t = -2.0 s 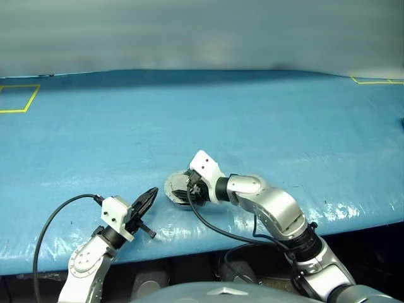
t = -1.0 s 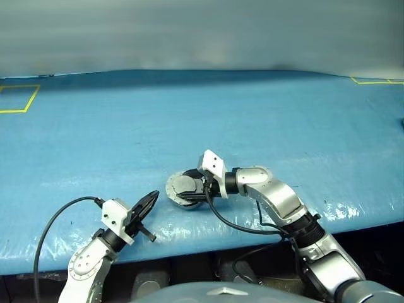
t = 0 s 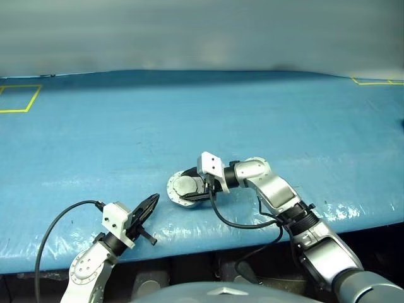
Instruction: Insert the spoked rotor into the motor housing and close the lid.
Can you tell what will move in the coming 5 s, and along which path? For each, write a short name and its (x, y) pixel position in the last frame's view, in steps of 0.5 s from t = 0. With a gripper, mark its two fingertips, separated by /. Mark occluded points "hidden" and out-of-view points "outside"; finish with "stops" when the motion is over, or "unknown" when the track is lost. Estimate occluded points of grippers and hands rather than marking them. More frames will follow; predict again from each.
left gripper: (157, 194)/(159, 194) (158, 194)/(161, 194) (158, 186)/(160, 186) (166, 177)/(169, 175) (172, 180)/(175, 177) (172, 183)/(176, 181) (175, 183)/(181, 180) (176, 185)/(190, 186) (165, 176)/(181, 177) (164, 165)/(171, 161) (169, 175)/(174, 168)
right gripper: (179, 198)/(181, 175) (184, 196)/(182, 174) (185, 196)/(182, 174) (184, 196)/(182, 174) (184, 196)/(181, 174) (184, 196)/(181, 174) (186, 197)/(183, 170) (193, 196)/(190, 169) (196, 197)/(193, 171) stops

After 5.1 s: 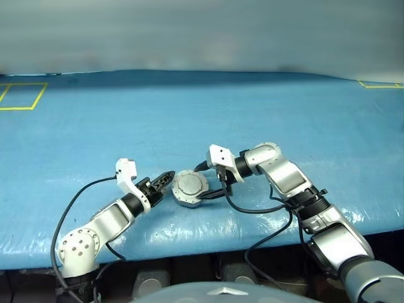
left gripper: (170, 179)/(175, 171) (174, 189)/(181, 181) (175, 189)/(181, 181) (176, 189)/(182, 181) (177, 189)/(183, 181) (177, 189)/(183, 181) (176, 190)/(182, 181) stops
right gripper: (196, 197)/(193, 171) (194, 198)/(192, 171) (195, 195)/(193, 171) (197, 183)/(198, 172) (199, 171)/(204, 173) (205, 169)/(210, 178) (199, 178)/(204, 189) (193, 186)/(198, 199) (190, 191)/(195, 202) (194, 188)/(198, 200) (199, 185)/(201, 196)

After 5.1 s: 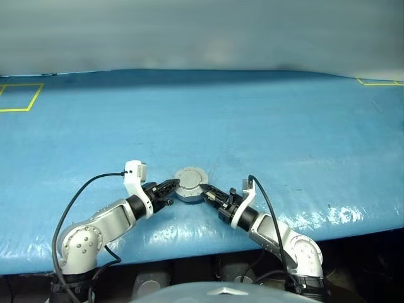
round silver lid: (191, 181) (186, 179) (185, 142) (169, 149) (166, 154) (158, 136) (157, 120) (165, 122) (160, 127) (157, 131) (159, 130)
round silver motor housing: (191, 187) (187, 185) (186, 147) (170, 154) (166, 158) (159, 141) (157, 124) (165, 126) (160, 131) (157, 135) (160, 134)
left gripper: (174, 189)/(180, 179) (154, 160)/(158, 150) (159, 167)/(159, 150) (169, 166)/(166, 147) (165, 162)/(166, 144) (159, 144)/(159, 128) (158, 125)/(158, 112) (163, 133)/(167, 122) (150, 152)/(159, 142) (134, 168)/(152, 162) (139, 161)/(159, 163)
right gripper: (199, 184)/(201, 195) (195, 183)/(198, 194) (195, 148)/(196, 158) (179, 154)/(183, 164) (177, 161)/(181, 171) (183, 163)/(196, 166) (196, 167)/(220, 158) (199, 170)/(224, 161) (198, 172)/(222, 163) (199, 173)/(223, 164) (200, 175)/(224, 165)

